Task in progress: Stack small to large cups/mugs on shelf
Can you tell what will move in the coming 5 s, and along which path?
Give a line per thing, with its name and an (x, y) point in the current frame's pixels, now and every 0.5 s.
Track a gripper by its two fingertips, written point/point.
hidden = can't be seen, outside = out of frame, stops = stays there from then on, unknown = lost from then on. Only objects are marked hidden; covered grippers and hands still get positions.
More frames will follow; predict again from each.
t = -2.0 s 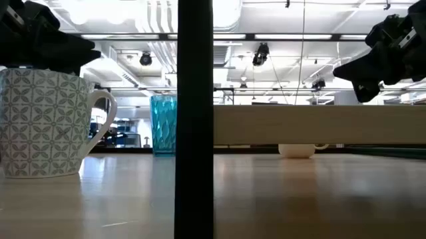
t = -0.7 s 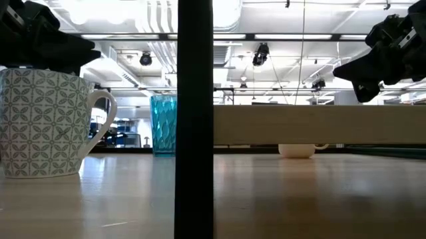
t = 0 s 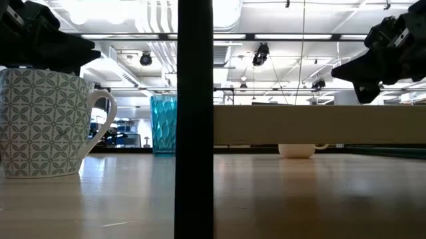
robot's left gripper: (97, 57)/(92, 51) (99, 52)/(95, 46) (96, 11)/(91, 1) outside outside outside outside outside outside (151, 25)/(152, 21) (167, 72)/(168, 70)
robot's right gripper: (327, 81)/(327, 81) (321, 70)/(321, 70) (308, 33)/(308, 33) outside outside (269, 25)/(270, 29) (285, 42)/(286, 44) (285, 40)/(286, 43) stops

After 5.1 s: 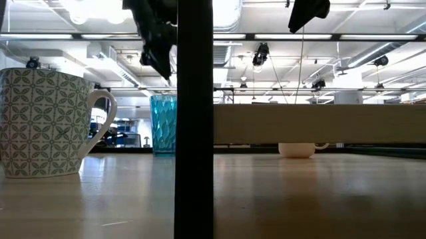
blue faceted glass: (170, 125) (170, 125) (170, 125) (170, 125) (170, 125) (176, 118) (199, 83) (227, 41) (256, 25) (284, 24) (305, 24)
robot's left gripper: (169, 78)/(170, 76) (173, 89)/(174, 87) (173, 93)/(175, 91) (171, 96)/(172, 94) (173, 100)/(174, 99) (175, 95)/(175, 95) (198, 46)/(198, 46) outside outside outside outside
robot's right gripper: (286, 38)/(287, 40) (285, 38)/(287, 40) (285, 38)/(286, 40) (285, 38)/(286, 40) (285, 37)/(286, 40) (285, 38)/(286, 40) (284, 39)/(285, 41) (284, 39)/(286, 41) (284, 39)/(286, 41) (286, 37)/(287, 39) (304, 23)/(303, 28)

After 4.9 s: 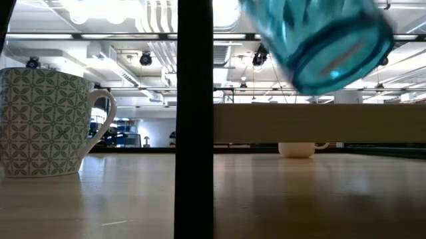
blue faceted glass: (308, 23) (297, 28) (288, 32) (283, 32) (302, 30) (305, 30) (301, 30) stops
robot's right gripper: (295, 28)/(295, 32) outside outside (357, 1)/(357, 1) (347, 35)/(347, 35) (341, 52)/(341, 52) (331, 55)/(331, 55) (333, 67)/(333, 67) (350, 70)/(350, 70) outside outside

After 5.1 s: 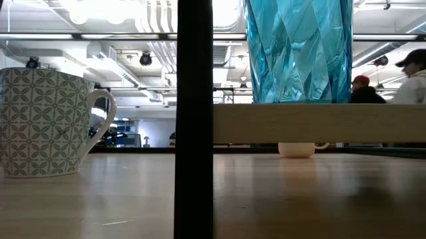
white mug with green floral pattern: (50, 123) (50, 123) (50, 123) (50, 123) (50, 123) (50, 123) (50, 123) (50, 123) (57, 122) (85, 117) hidden
robot's left gripper: outside outside (69, 30)/(64, 27) (86, 61)/(82, 59) (83, 69)/(78, 68) (87, 70)/(82, 69) (85, 80)/(70, 76) (87, 95)/(71, 92) (95, 97)/(89, 95) (101, 92)/(100, 92) (125, 73)/(125, 73)

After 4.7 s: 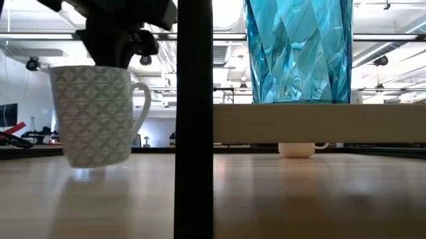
white mug with green floral pattern: (97, 116) hidden hidden hidden hidden hidden (399, 3) (415, 1) (404, 5) (401, 5) hidden
robot's left gripper: (113, 84)/(113, 84) (137, 58)/(137, 58) outside outside outside outside outside outside outside outside outside

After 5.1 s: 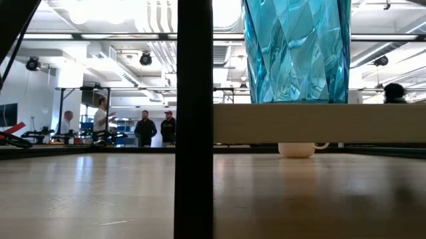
white mug with green floral pattern: hidden (415, 1) (404, 3) (397, 5) (398, 10) (401, 17) (404, 20) (409, 27) (410, 28) (409, 25) (409, 23)
robot's right gripper: outside outside outside outside outside outside/(376, 6) (380, 17)/(374, 25) (384, 40)/(379, 46) (375, 55)/(371, 59) (370, 33)/(368, 37) (370, 35)/(370, 39)

